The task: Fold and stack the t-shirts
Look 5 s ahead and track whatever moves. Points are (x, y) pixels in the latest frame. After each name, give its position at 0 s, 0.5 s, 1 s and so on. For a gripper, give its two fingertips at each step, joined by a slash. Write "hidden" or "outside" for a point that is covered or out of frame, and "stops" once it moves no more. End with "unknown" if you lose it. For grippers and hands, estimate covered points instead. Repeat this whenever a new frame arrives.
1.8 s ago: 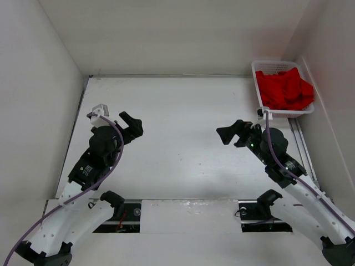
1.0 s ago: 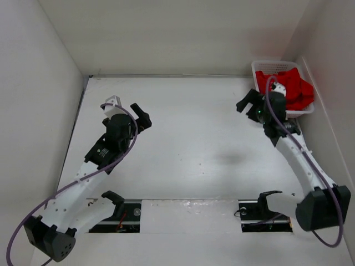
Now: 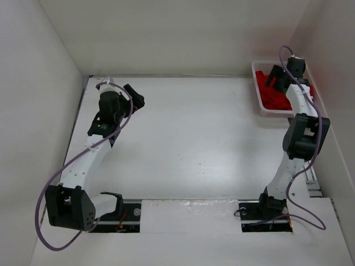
red t-shirt: (283, 89) (283, 89) (281, 88) (267, 80) (244, 79) (196, 106) (182, 127) (183, 133) stops
robot's left gripper: (126, 106)/(142, 97) (126, 108)/(143, 98) (129, 109)/(145, 100) (133, 109)/(149, 101) (132, 105)/(148, 98) (120, 109)/(136, 98) (117, 122)/(131, 109) (126, 139)/(141, 127) (137, 151)/(154, 142) (140, 152)/(155, 145) (145, 148)/(154, 143)
robot's right gripper: (268, 85)/(285, 91) (269, 88)/(280, 92) (276, 86)/(276, 86) (290, 53)/(290, 53) (266, 17)/(266, 17) (212, 28)/(212, 28) (184, 116)/(202, 112) (190, 126)/(207, 124) (188, 144)/(205, 140) (185, 147)/(202, 143) (178, 156)/(192, 151)

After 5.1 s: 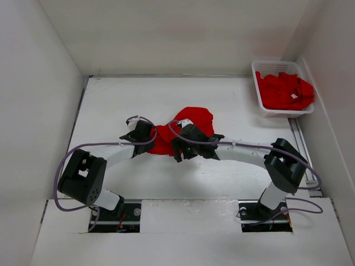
red t-shirt: (183, 133) (183, 133) (182, 132) (188, 125) (188, 111) (186, 101) (309, 160) (304, 154) (236, 142) (201, 135) (201, 135)
robot's left gripper: (148, 146)/(151, 145) (149, 146)/(150, 146) (147, 144)/(147, 144) (138, 117)/(139, 117) (124, 82)/(124, 82) (87, 67)/(88, 66) (1, 73)/(2, 73) (80, 59)/(81, 59) (127, 83)/(130, 81) (129, 92)/(149, 83) (207, 102)/(226, 106)
robot's right gripper: (175, 157)/(188, 151) (174, 152)/(186, 148) (182, 145)/(182, 145) (221, 113)/(221, 113) (248, 82)/(248, 82) (273, 70)/(273, 70) outside (277, 64)/(277, 64) (151, 112)/(162, 105) (195, 91)/(210, 91) (259, 118)/(273, 131)

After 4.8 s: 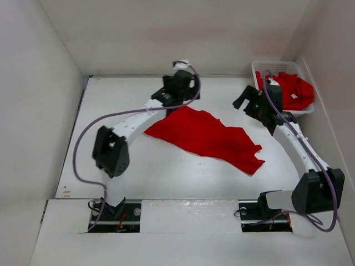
red t-shirt: (201, 135) (201, 135) (201, 135) (201, 135) (201, 135) (201, 135) (200, 134) (199, 133) (198, 133) (196, 132) (191, 131)
robot's left gripper: (176, 92)/(196, 91) (215, 115)/(233, 122) (216, 121)/(231, 128) (214, 124)/(224, 129) (216, 127)/(217, 127) (206, 121)/(207, 121) (192, 116)/(192, 116) (165, 121)/(166, 121) (151, 121)/(152, 121) (138, 117)/(139, 117) (134, 99)/(134, 99)
robot's right gripper: (235, 103)/(250, 111) (274, 126)/(287, 141) (274, 126)/(287, 142) (271, 126)/(284, 141) (269, 126)/(283, 141) (267, 127)/(280, 141) (261, 132)/(275, 146) (256, 146)/(268, 158) (239, 154)/(252, 163) (236, 143)/(251, 151) (233, 160)/(248, 168)

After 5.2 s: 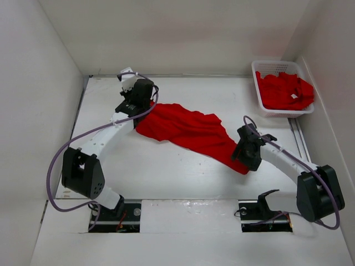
red t-shirt: (189, 131) (185, 130) (177, 120) (181, 108) (181, 109) (197, 127) (192, 126) (189, 125) (189, 125) (192, 125) (198, 126)
robot's left gripper: (133, 96)/(134, 96) (135, 90)/(135, 90) (132, 84)/(132, 84) (84, 59)/(84, 59) (20, 75)/(20, 74) (99, 63)/(99, 63) (118, 101)/(133, 91) (128, 84)/(144, 78) (137, 109)/(152, 103) (143, 124)/(159, 119) (151, 141)/(169, 136)
robot's right gripper: (234, 161)/(247, 169) (230, 164)/(243, 171) (237, 155)/(237, 155) (267, 96)/(267, 96) (337, 66)/(337, 66) (291, 47)/(291, 47) (224, 63)/(237, 66) (202, 79)/(221, 80) (195, 127)/(212, 128) (205, 130)/(221, 134) (222, 113)/(237, 120)

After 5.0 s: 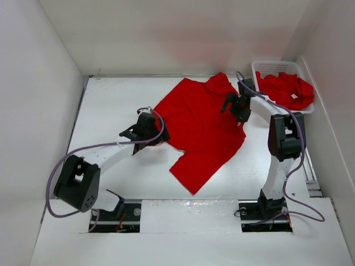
red t-shirt: (199, 126) (197, 126) (197, 126) (206, 124) (212, 122) stops
robot's left gripper: (151, 141)/(169, 136) (128, 136)/(145, 126) (129, 132)/(146, 121) (137, 139)/(154, 131) (161, 157)/(181, 157) (151, 160)/(169, 159) (156, 156)/(171, 156) (164, 158)/(165, 158) (166, 158)/(172, 158) (166, 162)/(172, 163) (165, 167)/(169, 167)
robot's right gripper: (222, 113)/(237, 120) (210, 109)/(227, 112) (182, 158)/(199, 155) (216, 135)/(232, 141) (224, 125)/(241, 130) (230, 133)/(247, 138) (232, 132)/(250, 138) (236, 134)/(254, 140) (240, 143)/(257, 150) (234, 148)/(251, 156) (231, 152)/(248, 161)

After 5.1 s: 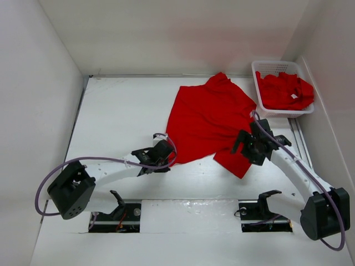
red t-shirt: (212, 124) (212, 123) (213, 122) (213, 122) (213, 121) (218, 106) (226, 101) (222, 124) (202, 157) (206, 158) (196, 139)
robot's left gripper: (166, 167)/(166, 167) (170, 161)/(171, 161) (175, 153)/(175, 153) (174, 150)/(175, 150) (174, 149)/(174, 150) (165, 104)/(166, 104) (131, 75)/(132, 75) (78, 75)/(78, 75) (59, 75)/(60, 75) (152, 80)/(153, 80) (151, 82)/(151, 82)
robot's right gripper: (230, 153)/(247, 161) (226, 163)/(243, 172) (228, 165)/(245, 176) (230, 170)/(243, 177) (238, 171)/(238, 171) (268, 109)/(268, 109) (329, 78)/(329, 78) outside outside (260, 70)/(260, 70) (236, 77)/(236, 77)

